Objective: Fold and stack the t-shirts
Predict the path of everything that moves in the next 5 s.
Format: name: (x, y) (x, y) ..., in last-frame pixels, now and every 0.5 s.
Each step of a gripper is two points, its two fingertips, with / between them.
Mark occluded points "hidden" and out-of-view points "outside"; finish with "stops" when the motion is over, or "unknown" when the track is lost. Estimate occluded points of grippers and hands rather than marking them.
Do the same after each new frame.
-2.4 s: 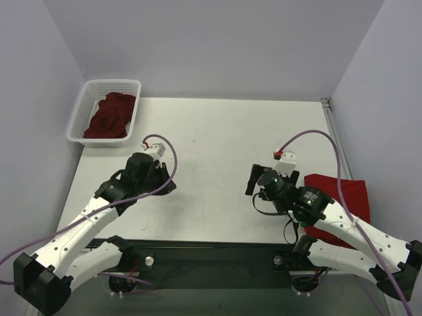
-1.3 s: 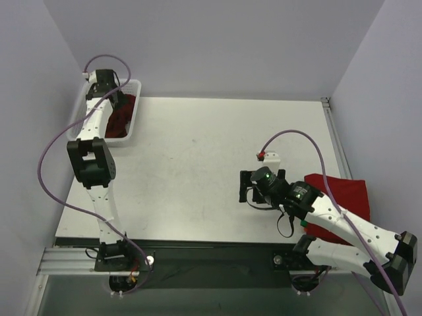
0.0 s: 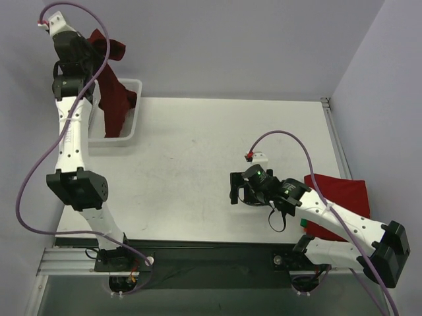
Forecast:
dark red t-shirt: (111, 86) (122, 76) (164, 101) (214, 97) (212, 146) (205, 169) stops
robot's left gripper: (96, 51)/(96, 51) (99, 5)/(99, 5) (150, 14)/(150, 14) (220, 40)/(220, 40) (161, 125)/(174, 120) (160, 185)/(170, 179) (185, 197)/(193, 195) (198, 194)/(199, 194) (196, 197)/(199, 196) (197, 199)/(205, 198) (197, 198)/(197, 198)
robot's right gripper: (230, 196)/(256, 192) (232, 191)/(258, 188) (233, 188)/(259, 186) (238, 188)/(264, 188) (250, 181)/(276, 185) (259, 183)/(280, 190) (255, 186)/(271, 191) (260, 182)/(265, 184) (261, 182)/(263, 183) (263, 185)/(265, 186) (265, 184)/(267, 185)

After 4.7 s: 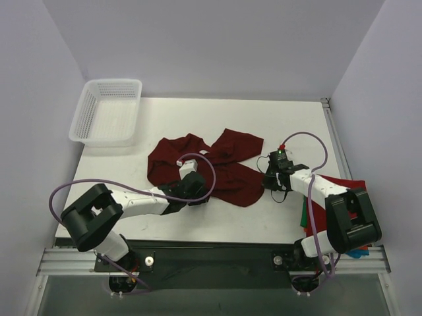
dark red t-shirt: (205, 167) (208, 168) (213, 161) (200, 163) (193, 174) stops
robot's left gripper: (201, 197)/(206, 196) (189, 196)/(189, 196) (137, 156)/(137, 156) (128, 136)/(128, 136) (126, 126)/(133, 120) (158, 165)/(167, 161) (162, 204)/(172, 202) (170, 208)/(179, 206) (173, 209)/(181, 208) (175, 215)/(181, 214) (179, 214)/(179, 214)
robot's right gripper: (263, 185)/(265, 186) (269, 182)/(271, 183) (282, 161)/(284, 162) (260, 174)/(262, 174) (185, 199)/(200, 197) (247, 170)/(262, 175) (257, 176)/(271, 182) (259, 178)/(273, 184) (262, 180)/(275, 187) (264, 182)/(276, 189) (267, 183)/(268, 184)

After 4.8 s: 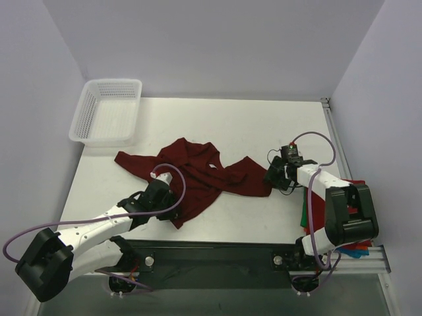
dark red t-shirt: (196, 176) (192, 175) (198, 158) (213, 140) (219, 125) (221, 78) (219, 94) (215, 133) (211, 146) stops
robot's left gripper: (179, 214)/(180, 214) (165, 200)/(165, 200) (120, 139)/(120, 139) (97, 89)/(97, 89) (132, 55)/(132, 55) (133, 32)/(133, 32) (135, 71)/(135, 71) (144, 147)/(144, 147) (128, 175)/(133, 167) (133, 189)/(140, 180) (135, 188)/(138, 183)
robot's right gripper: (264, 181)/(273, 186) (269, 183)/(271, 184) (298, 136)/(300, 138) (342, 102)/(343, 105) (323, 62)/(324, 64) (324, 28)/(325, 30) (307, 102)/(307, 104) (279, 171)/(280, 173) (275, 182)/(285, 195) (262, 195)/(278, 200) (264, 193)/(279, 196)

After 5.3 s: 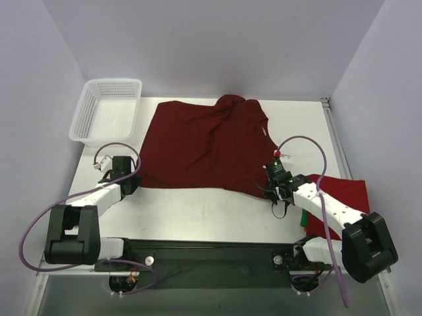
dark red t-shirt: (211, 147) (214, 150) (214, 156) (214, 161) stops
robot's left gripper: (137, 183)/(137, 183) (132, 183)/(132, 183) (131, 191)/(131, 191) (132, 191)/(132, 191) (133, 192)/(133, 192) stops
robot's right gripper: (267, 193)/(270, 194) (281, 183)/(284, 184) (273, 203)/(285, 211) (271, 208)/(282, 215) (254, 218)/(266, 219) (240, 222)/(254, 219) (241, 218)/(243, 217) (242, 215)/(256, 212) (240, 218)/(251, 217) (260, 232)/(271, 236) (253, 233)/(260, 238)

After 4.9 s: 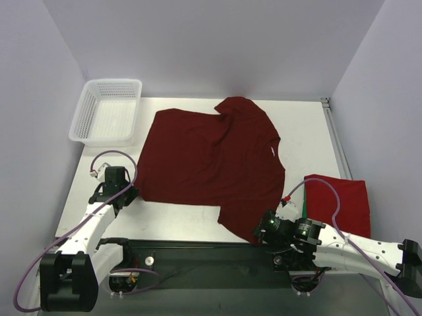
dark red t-shirt: (214, 164) (214, 164) (214, 164) (214, 164) (214, 165) (217, 168) (217, 166) (216, 161) (216, 155) stops
robot's left gripper: (136, 193)/(136, 193) (135, 193)/(135, 193) (135, 192)/(135, 192) (135, 194)/(135, 194) (134, 195)/(134, 195) (130, 198)/(130, 198) (138, 194)/(138, 194) (146, 171)/(146, 171) (146, 161)/(146, 161) (142, 160)/(142, 160) (143, 155)/(143, 155)
robot's right gripper: (253, 233)/(262, 238) (258, 235)/(259, 236) (261, 235)/(272, 240) (259, 241)/(269, 246) (262, 240)/(264, 241) (281, 236)/(283, 237) (272, 217)/(275, 217) (260, 181)/(262, 182) (266, 165)/(268, 166) (273, 162)/(275, 163) (277, 160)/(279, 161)

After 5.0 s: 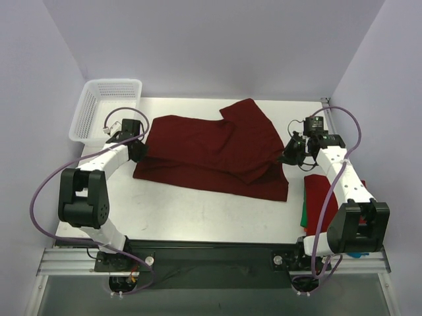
dark red t-shirt: (216, 153) (216, 152) (215, 151) (215, 149) (215, 149) (215, 149) (215, 149) (215, 151) (214, 157) (214, 166) (214, 176)
robot's left gripper: (143, 155)/(143, 155) (146, 153)/(146, 153) (145, 153)/(145, 153) (144, 152)/(144, 152) (142, 152)/(148, 145) (135, 166)/(141, 158) (138, 182)/(145, 174) (139, 177)/(145, 169) (137, 175)/(137, 175) (130, 193)/(130, 193) (127, 203)/(133, 195)
robot's right gripper: (277, 159)/(279, 160) (276, 156)/(278, 157) (275, 150)/(276, 152) (274, 146)/(276, 147) (268, 142)/(277, 148) (273, 178)/(283, 186) (273, 188)/(283, 197) (274, 188)/(282, 195) (278, 188)/(280, 190) (281, 207)/(283, 208) (277, 211)/(288, 221)

